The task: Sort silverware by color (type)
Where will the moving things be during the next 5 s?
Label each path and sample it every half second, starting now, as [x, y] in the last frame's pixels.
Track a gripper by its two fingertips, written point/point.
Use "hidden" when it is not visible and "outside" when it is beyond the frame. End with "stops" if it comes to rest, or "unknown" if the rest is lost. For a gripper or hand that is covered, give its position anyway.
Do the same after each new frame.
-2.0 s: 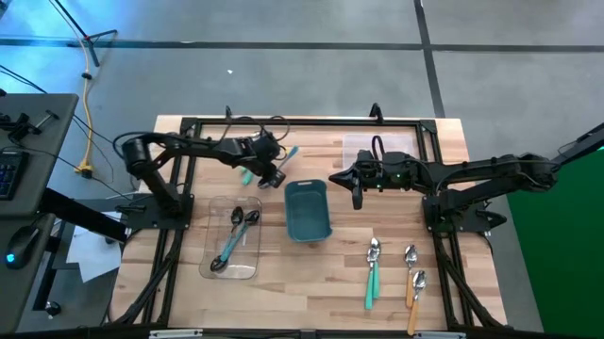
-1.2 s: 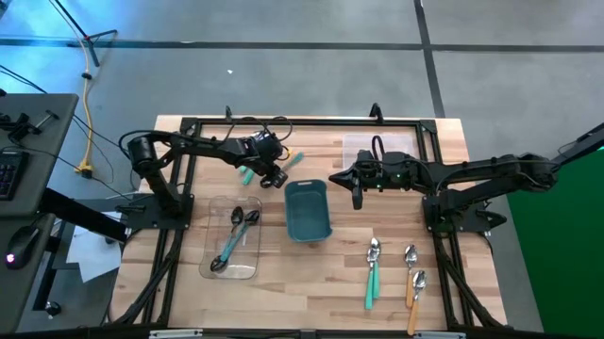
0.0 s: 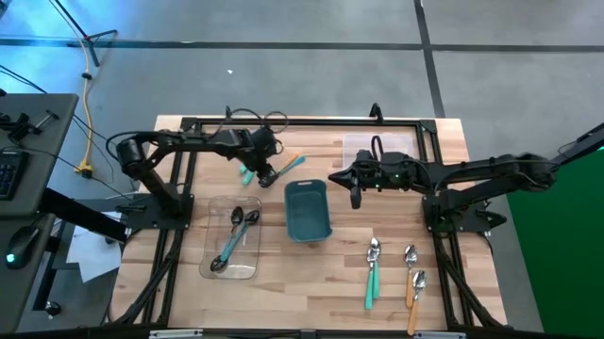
black spoon with teal handle: [283, 171] [283, 171] [283, 171] [284, 171] [284, 170] [286, 171] [296, 177] [298, 179] [298, 175] [288, 142] [290, 128]
robot's left gripper: [264, 171]/[268, 175] [259, 174]/[264, 176] [254, 185]/[259, 186] [260, 184]/[265, 185] [260, 184]/[265, 185] [261, 183]/[266, 184] [266, 187]/[270, 187] [269, 186]/[272, 186] [272, 182]/[272, 182] [258, 149]/[258, 149] [243, 144]/[243, 144]
robot's right gripper: [329, 177]/[329, 177] [326, 183]/[326, 183] [326, 183]/[326, 183] [326, 184]/[326, 184] [326, 184]/[326, 184] [326, 184]/[326, 184] [326, 183]/[326, 183] [326, 183]/[326, 183] [326, 183]/[326, 183] [324, 181]/[324, 181] [320, 167]/[320, 166]

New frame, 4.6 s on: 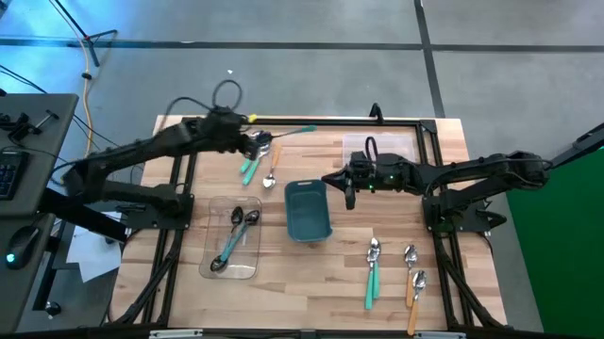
black spoon with teal handle: [285, 134] [291, 126] [294, 121] [290, 124] [301, 130] [304, 130] [305, 132] [322, 151] [321, 162] [310, 171] [305, 178]
robot's left gripper: [254, 143]/[254, 143] [246, 142]/[246, 142] [271, 140]/[271, 140] [270, 144]/[270, 144] [281, 147]/[281, 147] [283, 148]/[283, 148] [284, 151]/[284, 151] [282, 159]/[283, 163] [281, 164]/[281, 175] [287, 171]/[287, 182] [306, 174]/[307, 184]
robot's right gripper: [322, 178]/[322, 178] [318, 162]/[318, 160] [303, 145]/[308, 136] [300, 140]/[304, 130] [302, 134]/[305, 124] [304, 126]/[306, 120] [306, 126]/[306, 126] [322, 145]/[322, 145] [320, 156]/[320, 156] [308, 165]/[308, 165] [303, 173]/[303, 173]

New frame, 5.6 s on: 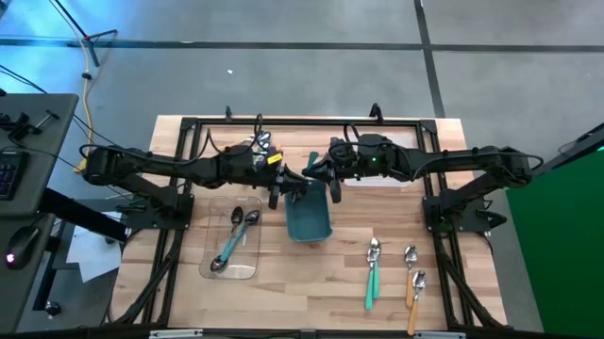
black spoon with teal handle: [305, 176] [305, 173] [299, 163] [286, 152] [274, 151] [262, 150] [257, 150] [257, 152] [256, 164] [244, 209] [234, 237]
robot's left gripper: [308, 181]/[308, 182] [308, 180]/[308, 180] [307, 170]/[307, 170] [280, 156]/[280, 157] [265, 156]/[265, 156] [265, 156]/[265, 156] [265, 156]/[265, 156] [265, 158]/[265, 158] [266, 166]/[266, 166] [238, 213]/[238, 213] [230, 237]/[230, 237]
robot's right gripper: [303, 173]/[303, 173] [303, 173]/[303, 172] [311, 171]/[313, 163] [339, 172]/[341, 164] [341, 169]/[342, 161] [341, 170]/[342, 161] [341, 171]/[342, 162] [341, 172]/[341, 171] [341, 174]/[341, 174] stops

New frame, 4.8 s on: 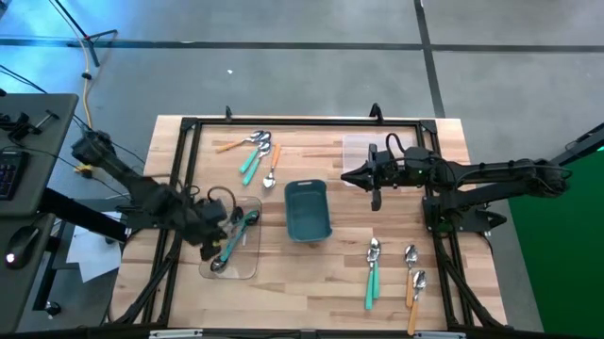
black spoon with teal handle: [233, 235] [235, 239] [239, 241] stops
robot's left gripper: [226, 235]/[226, 235] [232, 240]/[232, 240] [233, 245]/[233, 245] [233, 245]/[233, 245] [234, 244]/[235, 245] [228, 239]/[233, 245] [253, 168]/[256, 176] [268, 162]/[268, 166] [271, 169]/[271, 169] stops

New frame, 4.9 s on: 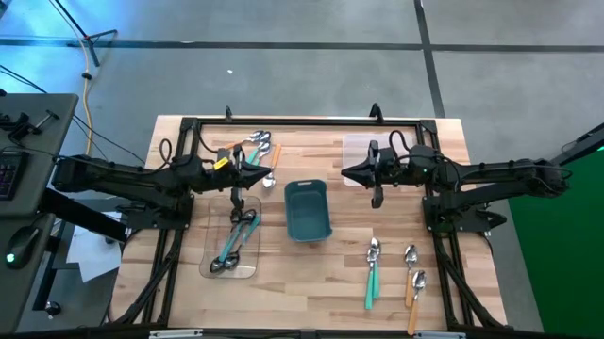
silver spoon with mint green handle: [376, 268] [376, 268] [376, 268] [376, 268] [377, 268] [385, 267] [391, 265] [391, 265] [392, 255] [362, 224] [321, 193]
robot's right gripper: [341, 172]/[341, 172] [342, 177]/[342, 177] [374, 246]/[378, 241] [376, 268]/[384, 265] [376, 266]/[385, 264] [381, 265]/[390, 263] [385, 261]/[394, 258] [389, 259]/[392, 258] [394, 253]/[395, 253] [357, 223]/[357, 223] [315, 186]/[315, 186]

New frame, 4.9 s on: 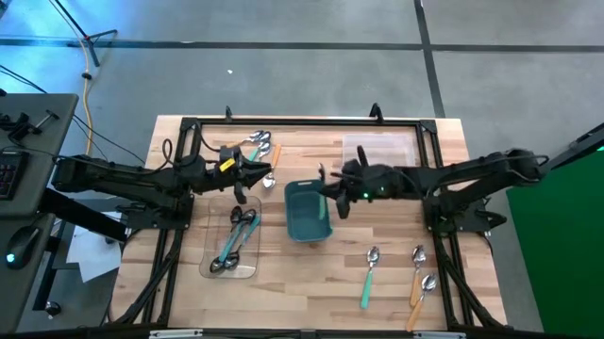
silver spoon with mint green handle: [322, 192] [317, 195] [312, 198] [307, 201] [307, 208] [310, 214] stops
robot's left gripper: [271, 166]/[271, 169] [274, 172]/[273, 175] [274, 171]/[274, 171] [265, 155]/[265, 155] [265, 153]/[265, 153] [265, 151]/[265, 151] [265, 151]/[265, 151] [265, 151]/[265, 151] [264, 153]/[264, 153] stops
robot's right gripper: [320, 191]/[320, 190] [307, 180]/[307, 180] [307, 181]/[307, 181] [305, 193]/[305, 193] [307, 210]/[308, 210] [309, 210]/[310, 210] [306, 209]/[308, 207] [302, 209]/[307, 205] [326, 205]/[330, 199] [323, 201]/[324, 195] [319, 183]/[319, 175]

